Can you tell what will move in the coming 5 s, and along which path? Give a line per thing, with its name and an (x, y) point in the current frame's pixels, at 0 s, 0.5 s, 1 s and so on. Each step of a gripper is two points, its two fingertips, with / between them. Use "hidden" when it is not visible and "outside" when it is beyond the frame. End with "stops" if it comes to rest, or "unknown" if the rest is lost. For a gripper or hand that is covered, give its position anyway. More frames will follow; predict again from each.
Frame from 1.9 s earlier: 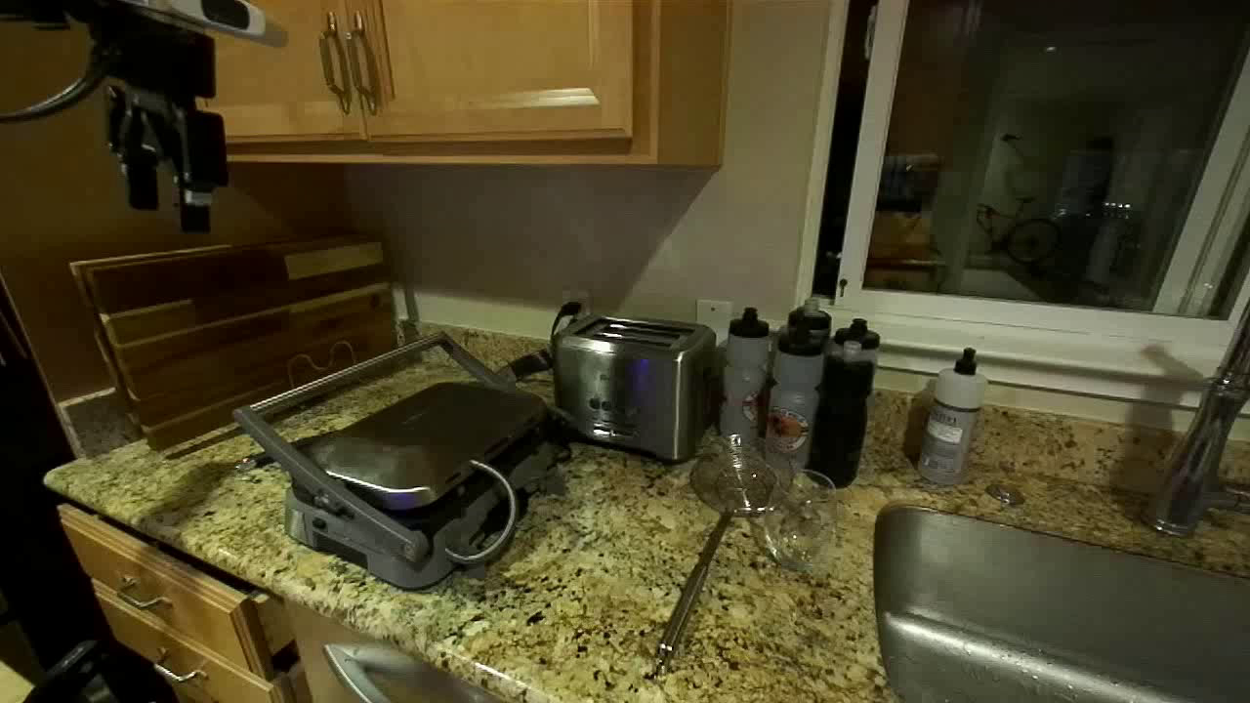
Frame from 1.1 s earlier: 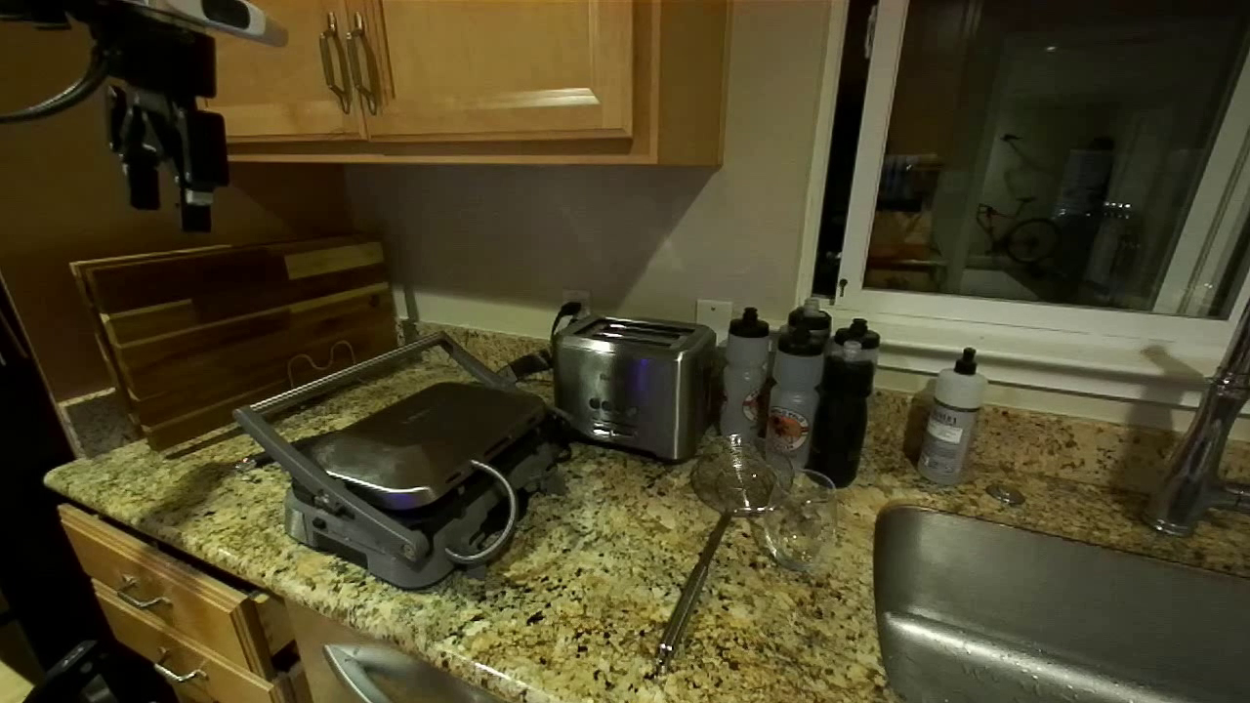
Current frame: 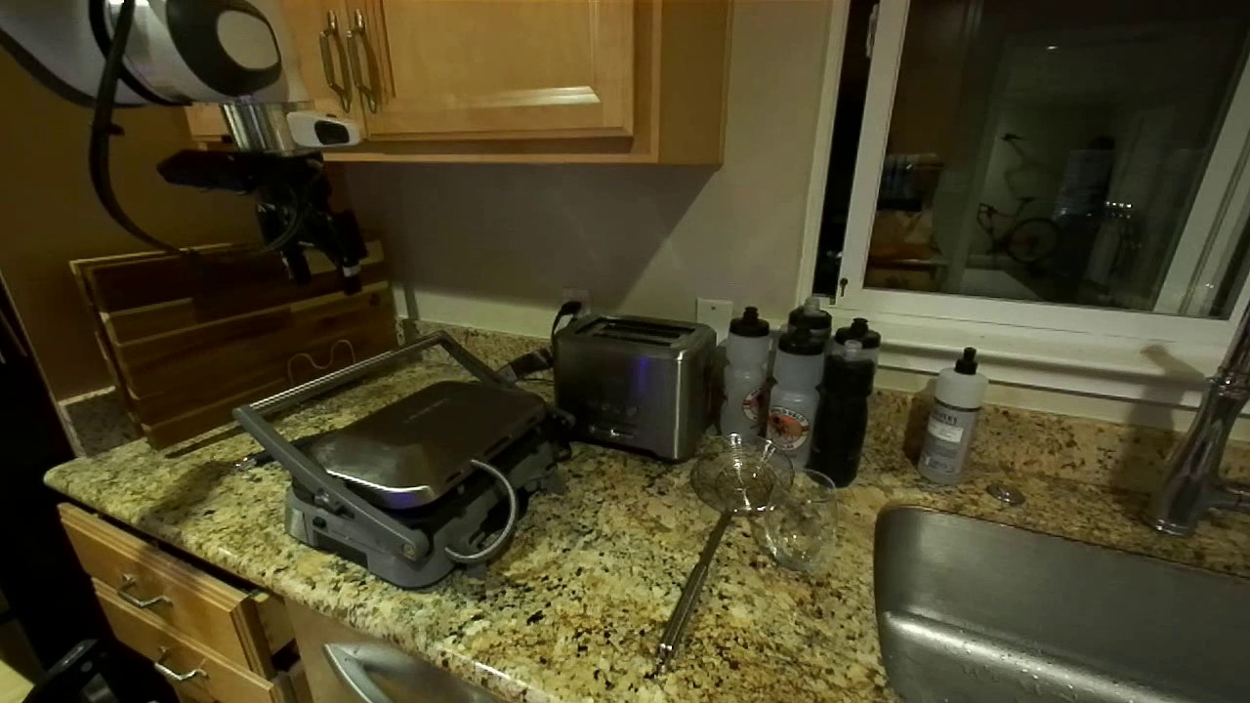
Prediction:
gripper: (353, 291)/(309, 282) (366, 304)/(323, 296) (384, 321)/(341, 314) (396, 352)/(353, 345) (402, 382)/(359, 375) (394, 386)/(372, 382) (387, 384)/(382, 383) (387, 385)/(382, 383) (387, 385)/(382, 383) (388, 380)/(383, 379) (399, 354)/(395, 353)

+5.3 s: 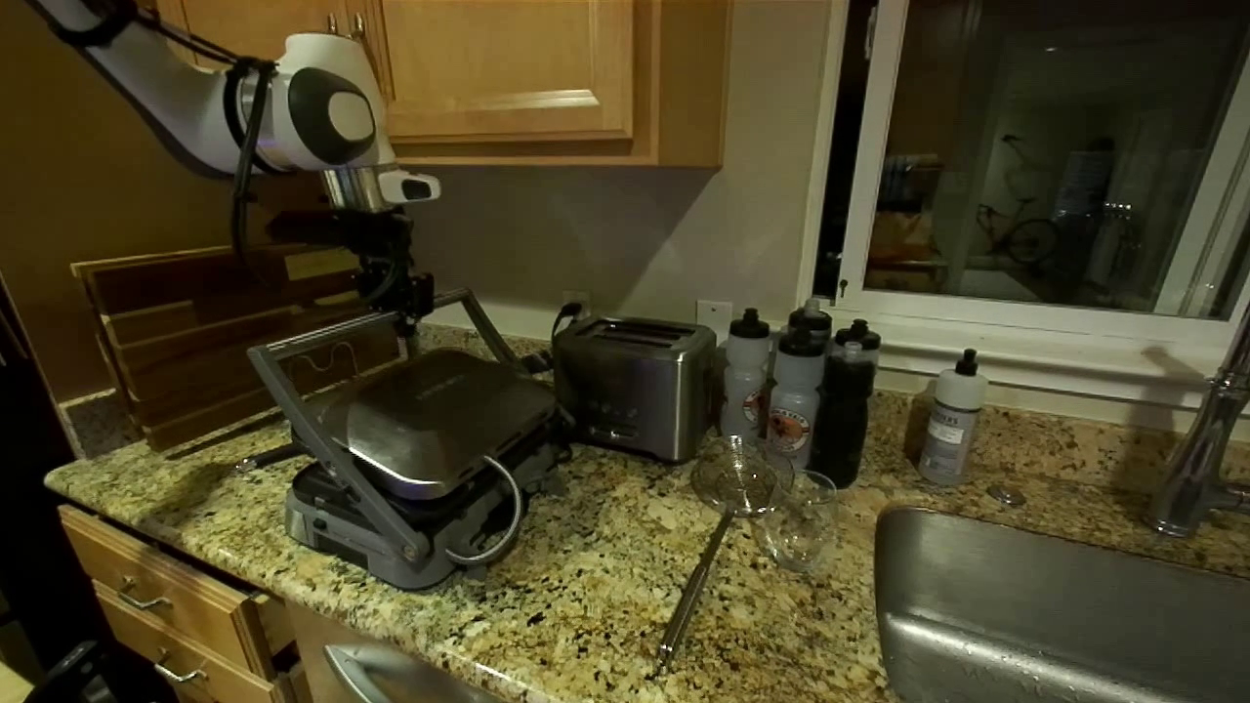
grey and steel panini press: (416, 451) (428, 437) (437, 434) (438, 434) (444, 434) (460, 438) (469, 445) stops
gripper: (412, 336)/(407, 336) (463, 314)/(459, 314) (506, 315)/(501, 314) (505, 315)/(500, 315) (531, 317)/(526, 316) (585, 340)/(580, 339) (629, 374)/(623, 373) (639, 384)/(633, 383) (652, 381)/(624, 377) (674, 342)/(618, 341) (666, 305)/(603, 307)

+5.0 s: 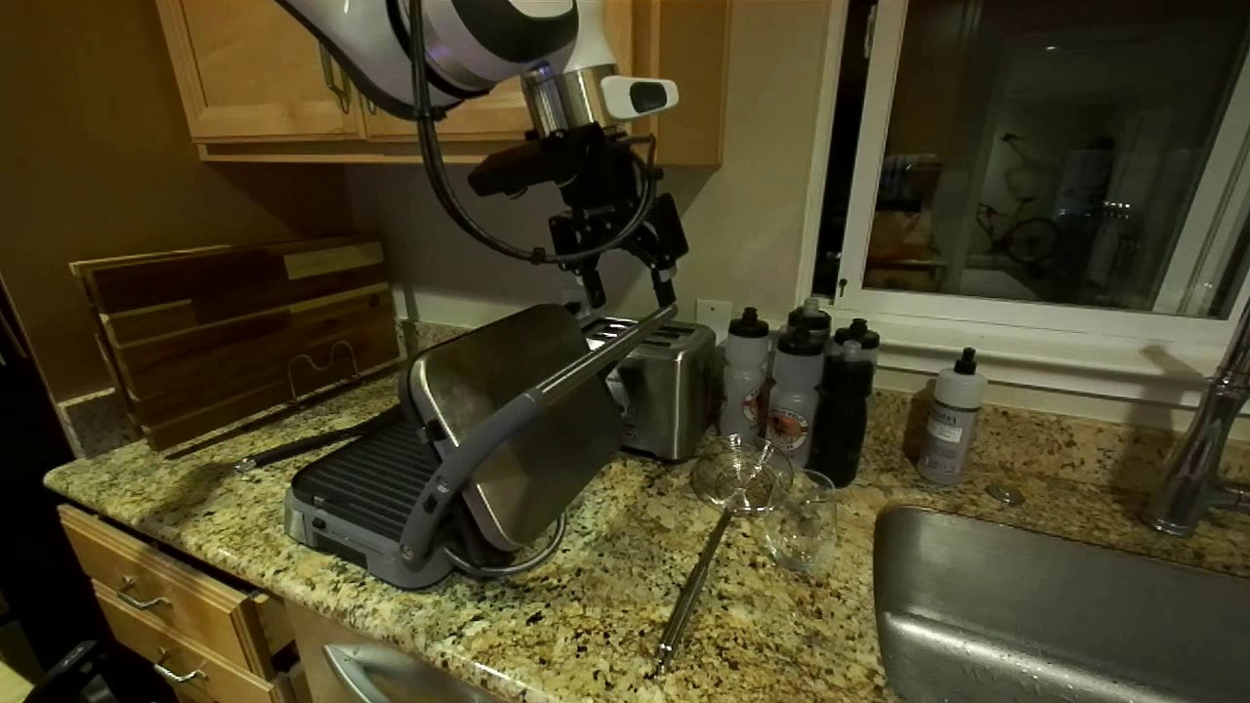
gripper: (666, 305)/(603, 307) (647, 294)/(580, 295) (646, 298)/(578, 298) (649, 319)/(577, 320) (660, 347)/(589, 347) (661, 368)/(611, 366) (646, 379)/(631, 378) (641, 378)/(635, 378) (637, 367)/(631, 366) (615, 331)/(610, 331) (580, 318)/(575, 318)

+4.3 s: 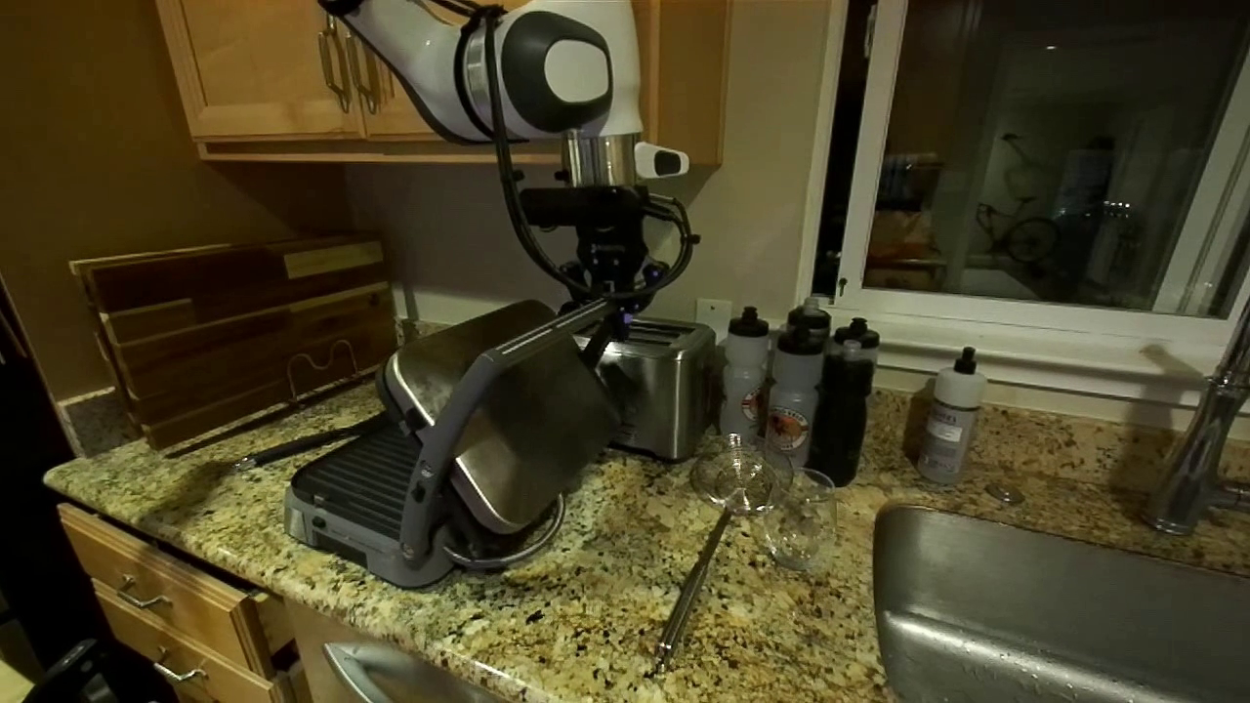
grey and steel panini press: (465, 441) (457, 439) (450, 437) (438, 438) (413, 450) (409, 456) (407, 460) stops
gripper: (623, 342)/(618, 341) (592, 320)/(587, 320) (571, 316)/(567, 316) (557, 314)/(553, 313) (444, 319)/(440, 318) (427, 343)/(423, 343) (422, 355)/(419, 355) (424, 362)/(420, 362) (439, 358)/(435, 357) stops

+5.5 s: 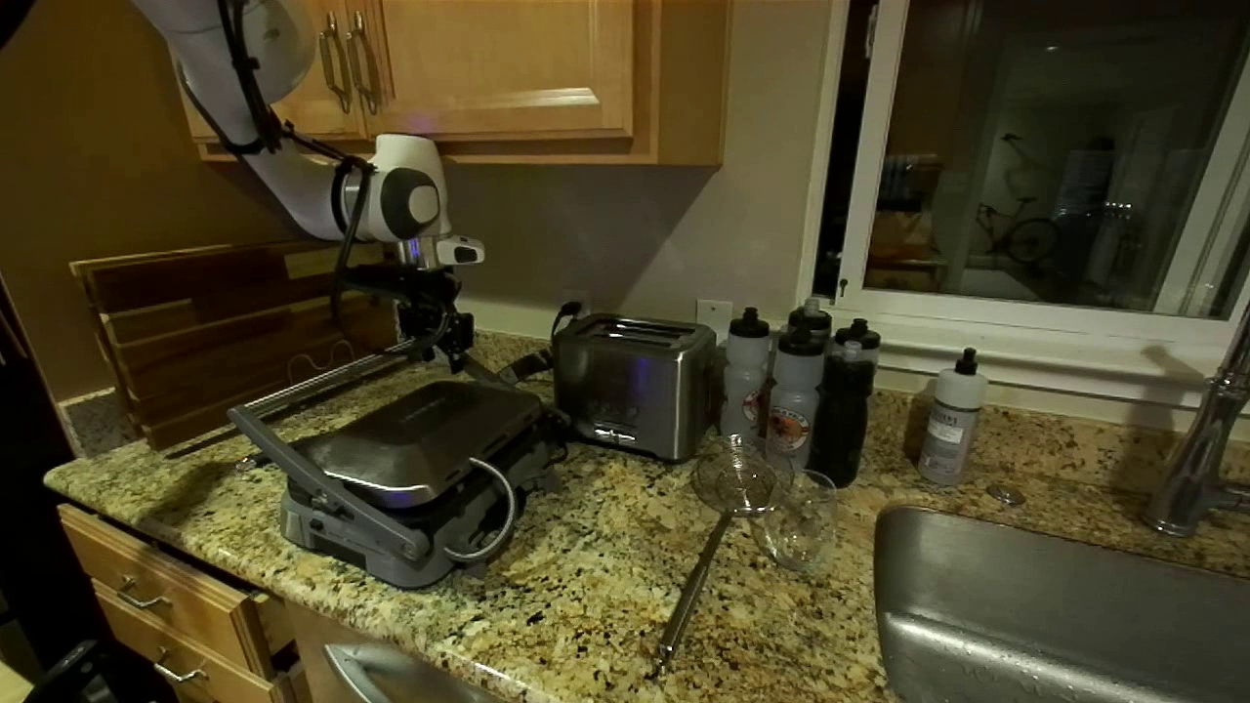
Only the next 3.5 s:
gripper: (458, 371)/(433, 364) (466, 367)/(427, 358) (464, 363)/(420, 357) (438, 302)/(391, 298) (426, 301)/(377, 299) (421, 276)/(369, 275) (416, 271)/(362, 272) (426, 269)/(372, 269)

